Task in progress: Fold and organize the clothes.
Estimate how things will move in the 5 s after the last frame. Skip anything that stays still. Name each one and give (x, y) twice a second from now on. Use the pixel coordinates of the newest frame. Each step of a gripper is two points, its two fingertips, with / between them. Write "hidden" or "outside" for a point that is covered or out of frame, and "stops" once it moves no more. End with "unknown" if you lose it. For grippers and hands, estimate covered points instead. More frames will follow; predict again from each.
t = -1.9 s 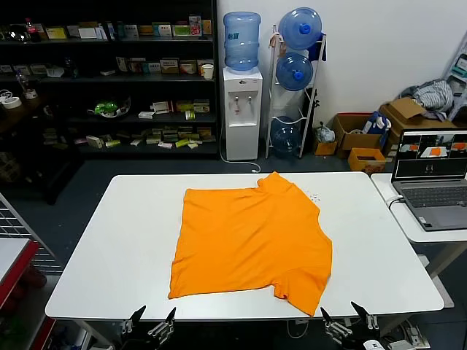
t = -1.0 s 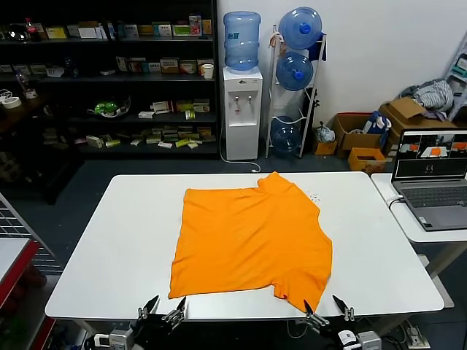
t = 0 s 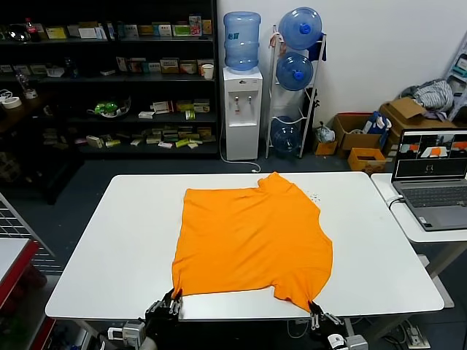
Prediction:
orange T-shirt: (252, 241) (252, 245) (252, 251) (251, 236) (250, 231) stops
robot's left gripper: (173, 289)/(181, 289) (169, 288)/(171, 288) (166, 284)/(168, 284) (173, 250)/(175, 250) (178, 237)/(179, 237) (167, 238)/(182, 240) (158, 256)/(184, 260) (160, 254)/(186, 257) (165, 256)/(185, 258) (173, 256)/(178, 257) (167, 255)/(168, 255)
robot's right gripper: (313, 301)/(311, 301) (319, 303)/(317, 304) (319, 295)/(316, 295) (317, 245)/(315, 245) (303, 231)/(300, 231) (314, 231)/(298, 232) (339, 256)/(311, 258) (337, 261)/(310, 261) (334, 263)/(313, 264) (327, 265)/(321, 265) (332, 268)/(330, 268)

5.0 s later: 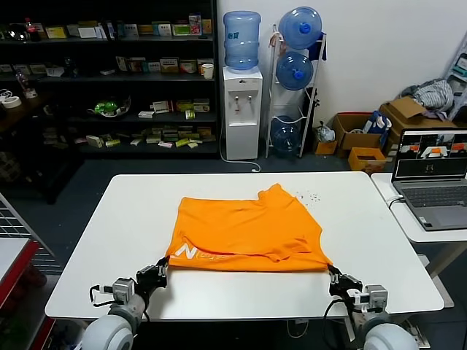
orange T-shirt: (249, 233) (249, 253) (247, 257) (247, 258) (247, 258) (247, 258) (247, 258) (247, 257) (246, 260) (245, 264) (245, 269)
robot's left gripper: (167, 255)/(168, 255) (159, 279)/(161, 279) (149, 282)/(162, 283) (142, 240)/(168, 240) (152, 218)/(175, 217) (162, 217)/(184, 216) (170, 217)/(184, 217) (178, 216)/(180, 216) (174, 211)/(176, 211) (170, 218)/(172, 218) (177, 233)/(178, 233)
robot's right gripper: (332, 268)/(330, 268) (338, 292)/(336, 292) (346, 283)/(332, 284) (329, 226)/(304, 226) (302, 205)/(280, 205) (297, 207)/(275, 207) (287, 210)/(275, 211) (279, 209)/(278, 209) (283, 203)/(281, 203) (298, 220)/(296, 220) (311, 241)/(309, 241)

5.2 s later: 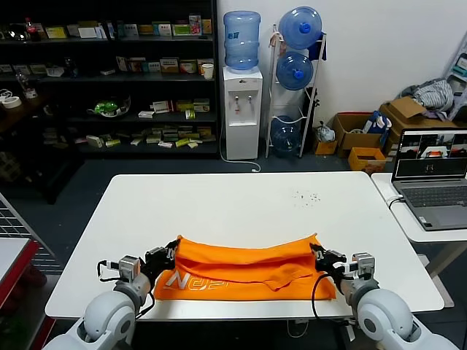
orange T-shirt: (245, 271) (246, 273) (246, 273) (246, 272) (229, 271) (200, 268) (172, 266) (172, 266) (183, 265) stops
robot's left gripper: (178, 238)/(180, 238) (167, 245)/(183, 248) (160, 259)/(185, 262) (166, 262)/(182, 263) (170, 262)/(173, 262) (128, 248)/(130, 247) (78, 236)/(80, 236) (142, 248)/(144, 248) (186, 248)/(188, 247) (198, 249)/(203, 248) (170, 242)/(190, 237)
robot's right gripper: (314, 245)/(310, 246) (328, 246)/(307, 248) (334, 246)/(307, 248) (336, 246)/(309, 248) (336, 247)/(309, 249) (332, 247)/(305, 249) (326, 249)/(299, 251) (326, 254)/(299, 256) (326, 256)/(299, 258) (325, 257)/(297, 258) (322, 257)/(295, 258)

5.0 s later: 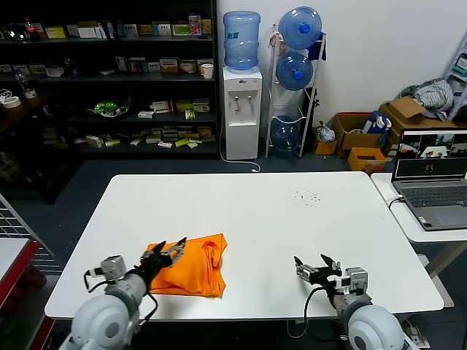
orange T-shirt: (183, 267) (183, 267) (183, 267) (183, 267) (183, 267) (176, 263) (141, 254) (108, 245) (132, 249) (184, 253) (225, 254)
robot's left gripper: (170, 242)/(190, 237) (131, 250)/(156, 249) (128, 259)/(151, 260) (137, 263)/(152, 264) (147, 260)/(149, 260) (150, 248)/(152, 248) (115, 232)/(117, 233) (72, 219)/(74, 219) (116, 226)/(118, 227) (219, 236)/(220, 235) (257, 238)/(258, 238)
robot's right gripper: (322, 257)/(295, 258) (321, 258)/(294, 260) (321, 257)/(294, 259) (322, 258)/(295, 260) (322, 259)/(295, 260) (320, 258)/(294, 259) (316, 255)/(290, 257) (317, 251)/(291, 253) (321, 240)/(294, 242) (335, 235)/(306, 236) (337, 235)/(308, 236)

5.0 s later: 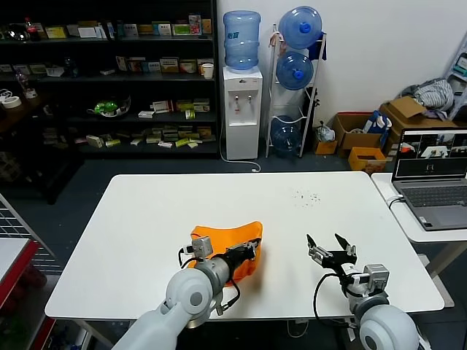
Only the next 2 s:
orange T-shirt: (225, 254) (232, 257) stops
robot's left gripper: (257, 238)/(258, 238) (249, 228)/(259, 227) (157, 229)/(180, 224) (109, 241)/(139, 238) (99, 245)/(131, 245)
robot's right gripper: (337, 235)/(308, 236) (334, 231)/(307, 232) (341, 228)/(313, 230) (354, 234)/(324, 237) (361, 235)/(330, 237)

